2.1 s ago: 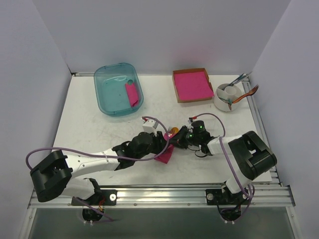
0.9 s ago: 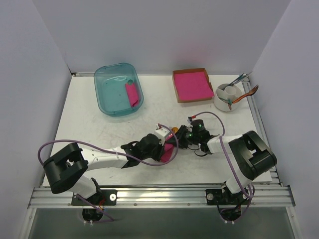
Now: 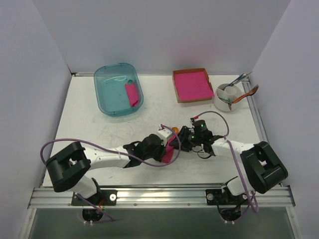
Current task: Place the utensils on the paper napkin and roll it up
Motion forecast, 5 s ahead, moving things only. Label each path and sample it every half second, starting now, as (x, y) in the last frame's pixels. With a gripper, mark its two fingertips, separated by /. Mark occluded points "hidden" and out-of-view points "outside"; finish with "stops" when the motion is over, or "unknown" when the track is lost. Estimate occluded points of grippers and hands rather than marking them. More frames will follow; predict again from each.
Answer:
robot's left gripper: (166, 152)/(166, 152) (166, 152)/(167, 153) (160, 148)/(168, 153) (159, 155)/(163, 157) (156, 155)/(160, 156) (156, 154)/(161, 156) (156, 155)/(164, 159) (160, 153)/(162, 154) (157, 150)/(160, 151) (162, 154)/(162, 154) (165, 161)/(166, 161)
robot's right gripper: (169, 144)/(173, 147) (170, 147)/(171, 148) (170, 147)/(171, 147) (169, 145)/(171, 146) (170, 144)/(171, 145) (174, 150)/(175, 150) stops

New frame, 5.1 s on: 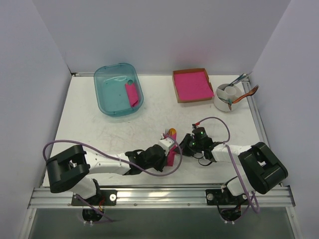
pink paper napkin: (170, 150) (170, 150) (171, 150) (174, 154) (174, 154) (174, 154) (175, 154) (176, 155) stops
silver fork: (168, 146) (168, 146) (170, 146) (174, 149) stops
orange spoon: (171, 145) (171, 145) (173, 145) (177, 149) stops
robot's left gripper: (166, 162)/(167, 163) (164, 166)/(165, 167) (156, 152)/(162, 155) (163, 143)/(174, 148) (173, 139)/(183, 145) (174, 139)/(184, 145) (174, 139)/(182, 146) (176, 139)/(182, 146) (176, 139)/(182, 146) (175, 138)/(183, 145) (174, 132)/(183, 140)
robot's right gripper: (174, 150)/(176, 151) (174, 150)/(175, 151) (176, 151)/(178, 151) (179, 157)/(180, 158) (179, 157)/(180, 158) (179, 157)/(180, 157) (179, 157)/(180, 157) (181, 154)/(183, 154) (184, 155)/(186, 156) stops

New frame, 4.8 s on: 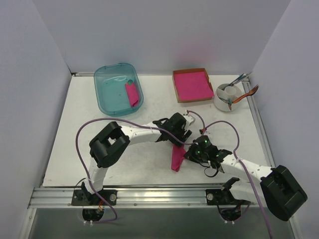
robot's left gripper: (174, 136)/(182, 144) (174, 122)/(186, 130) (175, 155)/(177, 156) (175, 163)/(175, 163) (174, 172)/(174, 172) (175, 166)/(175, 166) (174, 161)/(174, 161) (175, 172)/(175, 172) (173, 169)/(173, 169) (173, 157)/(174, 157) (172, 164)/(174, 165)

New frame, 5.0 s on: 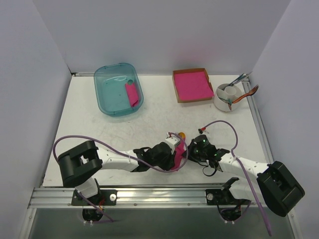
robot's left gripper: (172, 164)/(174, 165) (169, 163)/(175, 166) (162, 157)/(173, 163) (166, 146)/(178, 152) (169, 148)/(181, 154) (169, 148)/(181, 153) (170, 148)/(181, 154) (173, 148)/(184, 154) (173, 149)/(184, 155) stops
robot's right gripper: (183, 155)/(184, 155) (183, 155)/(185, 156) (184, 156)/(185, 156) (184, 156)/(186, 156) (185, 156)/(187, 157) (187, 154)/(191, 156) (187, 151)/(194, 154) (187, 146)/(195, 149) (185, 146)/(193, 147) (184, 148)/(192, 150) (187, 152)/(193, 155)

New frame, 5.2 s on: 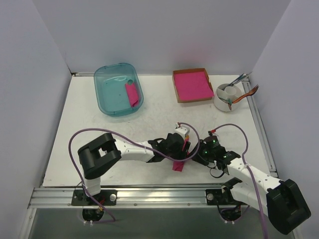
pink paper napkin: (181, 155) (182, 155) (183, 154) (183, 154) (184, 154) (185, 154) (185, 154) (184, 153) (186, 154) (188, 155) (190, 155)
silver fork: (180, 150) (180, 150) (181, 149) (181, 149) (181, 149) (182, 149) (182, 148) (182, 147) (184, 148) (186, 149) (187, 149)
orange spoon: (183, 150) (183, 150) (184, 149) (184, 149) (184, 149) (185, 149) (185, 148) (185, 147) (187, 148) (189, 149) (190, 149)
robot's left gripper: (175, 150)/(186, 156) (175, 150)/(186, 156) (165, 157)/(174, 162) (170, 158)/(176, 162) (180, 163)/(180, 163) (182, 167)/(182, 167) (182, 171)/(182, 171) (178, 167)/(178, 167) (176, 151)/(186, 157) (175, 158)/(185, 164) (176, 158)/(186, 165)
robot's right gripper: (188, 156)/(193, 158) (189, 156)/(190, 157) (191, 155)/(192, 156) (191, 155)/(192, 156) (191, 155)/(192, 156) (191, 155)/(192, 156) (192, 152)/(193, 153) (192, 152)/(194, 153) (193, 155)/(194, 156) stops

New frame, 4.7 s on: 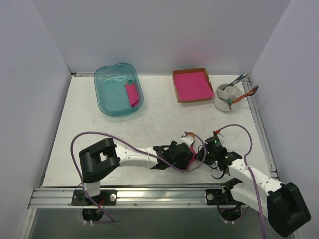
pink paper napkin: (189, 155) (190, 155) (190, 155) (191, 155) (191, 156) (191, 157) (190, 159) (189, 160) (189, 162) stops
silver fork: (187, 149) (187, 149) (187, 149) (187, 149) (187, 149) (187, 150) (188, 153) (188, 154) stops
orange spoon: (190, 149) (190, 149) (190, 149) (190, 149) (190, 148) (191, 150) (191, 153) (191, 154) stops
robot's right gripper: (195, 156)/(197, 157) (195, 156)/(197, 157) (193, 150)/(201, 154) (189, 143)/(199, 147) (190, 144)/(195, 145) (192, 146)/(193, 146) (195, 152)/(197, 152) (193, 152)/(200, 155) (192, 148)/(201, 153) (192, 152)/(200, 156) (193, 154)/(197, 155)

